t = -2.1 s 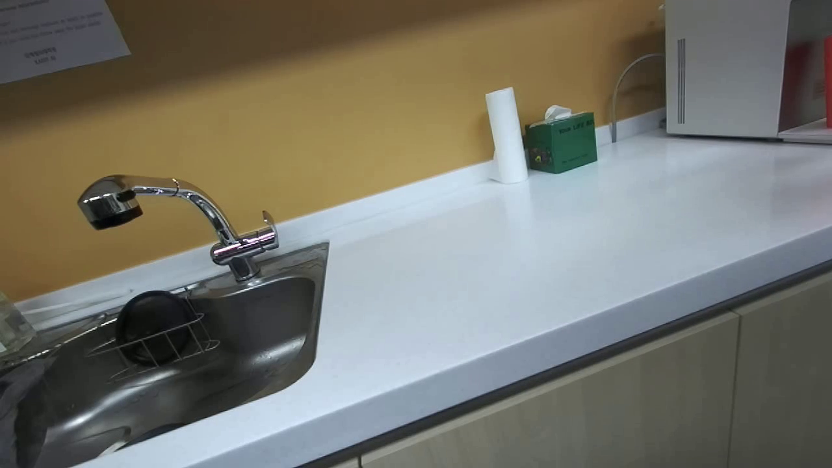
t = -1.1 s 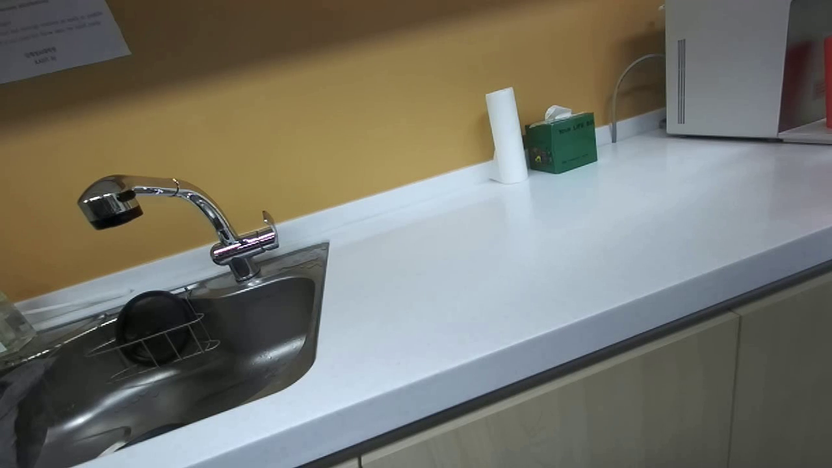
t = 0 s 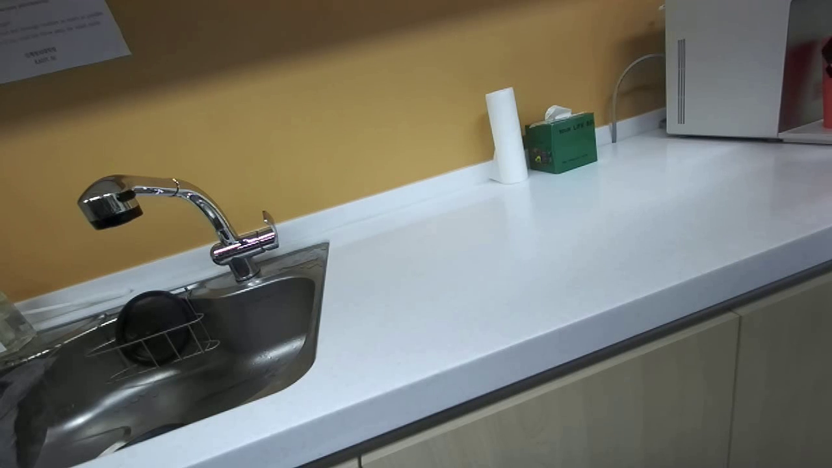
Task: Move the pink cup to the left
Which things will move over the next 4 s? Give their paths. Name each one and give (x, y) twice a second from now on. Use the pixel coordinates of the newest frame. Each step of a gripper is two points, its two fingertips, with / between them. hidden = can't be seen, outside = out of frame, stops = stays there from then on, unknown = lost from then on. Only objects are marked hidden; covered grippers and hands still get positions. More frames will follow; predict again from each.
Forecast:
pink cup: (828, 85) hidden hidden hidden hidden hidden (825, 121) stops
black robot gripper: (827, 70)/(823, 51) outside outside outside outside outside (820, 101)/(816, 77) outside outside

